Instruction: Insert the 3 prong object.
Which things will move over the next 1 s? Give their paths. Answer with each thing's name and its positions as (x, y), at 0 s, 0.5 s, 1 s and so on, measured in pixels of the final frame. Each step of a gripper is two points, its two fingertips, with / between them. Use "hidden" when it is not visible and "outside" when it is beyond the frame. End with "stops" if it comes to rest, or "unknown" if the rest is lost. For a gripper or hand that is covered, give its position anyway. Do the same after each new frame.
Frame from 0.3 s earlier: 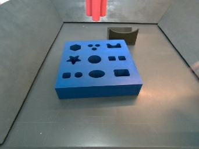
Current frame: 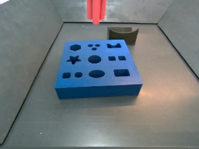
red three-prong peg: (96, 9) (94, 15) (95, 29)
robot gripper: outside (84, 11)/(105, 11) (86, 27)/(105, 26)

